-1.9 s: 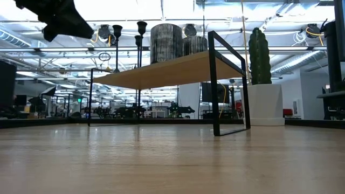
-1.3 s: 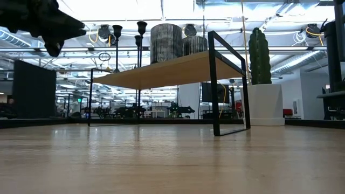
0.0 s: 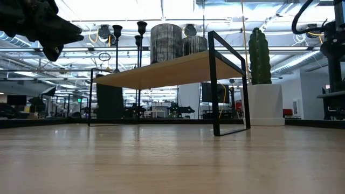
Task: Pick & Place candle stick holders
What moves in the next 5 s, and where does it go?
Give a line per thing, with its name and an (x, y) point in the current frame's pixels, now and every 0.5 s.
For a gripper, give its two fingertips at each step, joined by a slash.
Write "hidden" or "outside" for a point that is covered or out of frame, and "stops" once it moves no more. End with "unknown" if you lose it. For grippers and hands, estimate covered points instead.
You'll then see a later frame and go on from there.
gray streaked cylindrical candle holder: hidden hidden hidden (341, 13) hidden (223, 3) (216, 18) (209, 32) (206, 38) (207, 42) (207, 42)
robot's right gripper: outside outside outside outside outside outside (219, 21)/(219, 21) (214, 34)/(214, 34) (210, 39)/(210, 39) (209, 37)/(209, 38) (208, 31)/(208, 31)

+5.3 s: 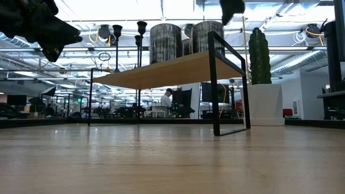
gray streaked cylindrical candle holder: (208, 43) (203, 43) (199, 43) stops
robot's left gripper: (82, 40)/(80, 34) (82, 40)/(80, 34) (82, 39)/(79, 33) (80, 34)/(77, 28) (74, 21)/(70, 15) (74, 22)/(70, 15) (74, 21)/(70, 15) (76, 23)/(72, 16) (77, 25)/(74, 19) (81, 39)/(78, 33) (84, 43)/(81, 37)
robot's right gripper: (224, 25)/(224, 25) (229, 43)/(229, 43) (232, 41)/(232, 41) outside outside (279, 20)/(279, 20) (281, 9)/(281, 9) (288, 10)/(288, 10) (290, 8)/(290, 8) (294, 17)/(294, 17) (287, 33)/(287, 33)

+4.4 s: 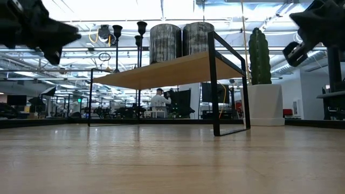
robot's left gripper: (80, 32)/(77, 26) (83, 42)/(80, 36) (85, 51)/(82, 46) (83, 50)/(81, 44) (84, 51)/(82, 47) stops
robot's right gripper: (288, 24)/(288, 24) (291, 24)/(291, 24) (275, 50)/(275, 50) stops

